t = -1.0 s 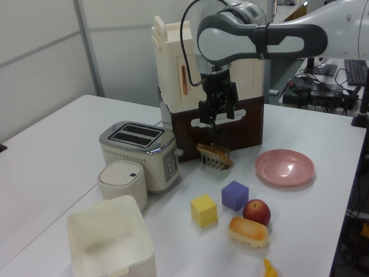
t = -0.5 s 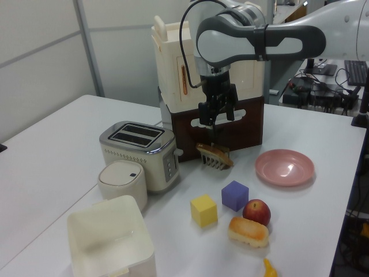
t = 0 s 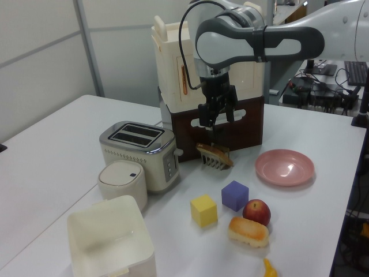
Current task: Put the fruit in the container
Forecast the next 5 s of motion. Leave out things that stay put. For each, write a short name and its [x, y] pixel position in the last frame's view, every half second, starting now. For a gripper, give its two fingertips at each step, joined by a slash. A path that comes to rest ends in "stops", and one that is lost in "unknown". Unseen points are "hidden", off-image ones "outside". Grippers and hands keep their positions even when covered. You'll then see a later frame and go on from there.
red apple: [257, 214] [257, 214] [257, 214] [257, 214] [257, 214] [257, 214] [256, 214] [255, 215] [254, 217] [241, 187] [193, 171]
gripper: [231, 122]/[214, 136] [230, 123]/[213, 138] [228, 132]/[214, 147] [232, 149]/[223, 165] [257, 173]/[254, 188] [263, 192]/[262, 207] [262, 200]/[262, 215] [261, 200]/[262, 217] [259, 207]/[260, 221] [249, 178]/[249, 191] [206, 157]/[198, 168]

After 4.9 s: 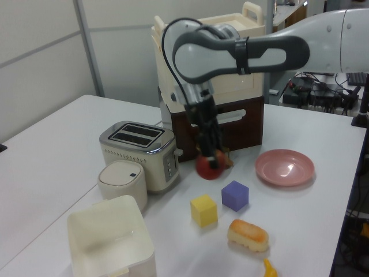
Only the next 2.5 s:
red apple: [211, 165] [145, 186] [121, 233] [106, 269] [102, 276] [103, 276]
gripper: [221, 156]/[216, 168] [158, 180]/[139, 192] [144, 222]/[121, 237] [145, 207]/[118, 223] [201, 152]/[180, 170] [229, 125]/[211, 138]

